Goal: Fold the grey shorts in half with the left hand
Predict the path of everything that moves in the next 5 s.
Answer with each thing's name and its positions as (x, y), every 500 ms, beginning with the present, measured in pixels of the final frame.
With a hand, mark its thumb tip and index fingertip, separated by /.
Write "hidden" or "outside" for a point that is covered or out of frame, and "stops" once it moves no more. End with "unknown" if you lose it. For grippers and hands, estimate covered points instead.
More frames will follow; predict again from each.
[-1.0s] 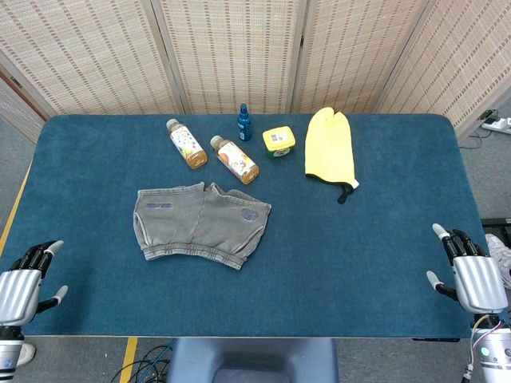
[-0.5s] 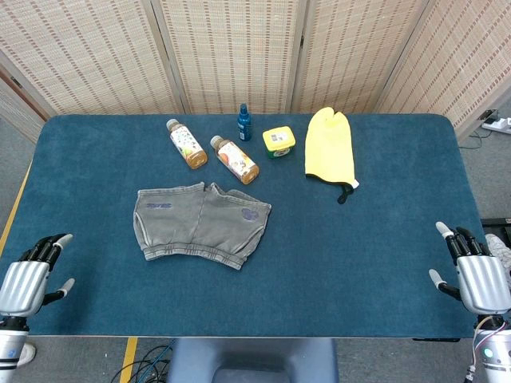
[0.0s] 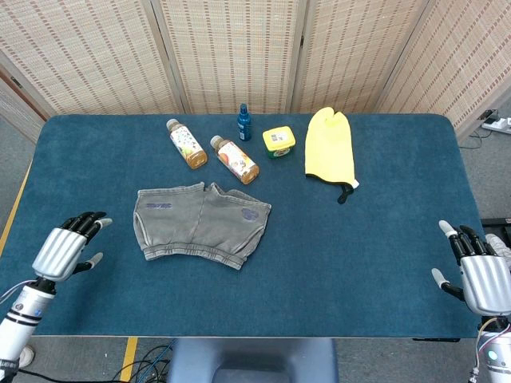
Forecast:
grey shorts: (201, 223) (201, 223) (201, 223) (201, 223) (201, 223) (201, 223) (201, 223) (202, 223) (203, 224) (196, 227) (157, 237)
left robot hand: (101, 255)/(111, 220) (127, 236)/(140, 209) (128, 237)/(145, 212) (125, 237)/(142, 211) (138, 239)/(161, 210) (142, 239)/(164, 211) (139, 240)/(158, 212) (148, 238)/(164, 217) (149, 240)/(163, 221) (131, 246)/(144, 224) (89, 257)/(102, 233)
right robot hand: (434, 270)/(441, 222) (438, 271)/(446, 223) (438, 273)/(446, 224) (435, 272)/(442, 224) (438, 273)/(446, 224) (441, 274)/(450, 226) (439, 274)/(449, 226) (442, 275)/(452, 227) (443, 275)/(453, 227) (441, 275)/(451, 227) (435, 273)/(445, 225)

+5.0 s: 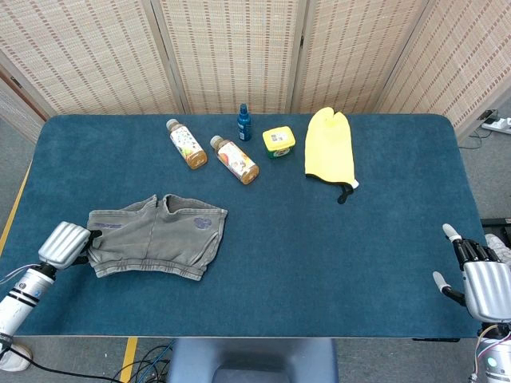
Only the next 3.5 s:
grey shorts: (157, 237) (170, 236) (187, 235) (191, 235) stops
left robot hand: (89, 257)/(102, 233) (130, 252)/(145, 232) (174, 250)/(193, 232) (197, 254)/(216, 236) (201, 256)/(220, 236) (205, 265)/(223, 247) (175, 254)/(193, 225) (143, 250)/(157, 213)
right robot hand: (435, 273)/(445, 225) (442, 276)/(454, 228) (449, 281)/(464, 232) (453, 283)/(469, 234) (455, 283)/(471, 235) (455, 283)/(471, 235) (456, 281)/(470, 233) (454, 278)/(467, 230)

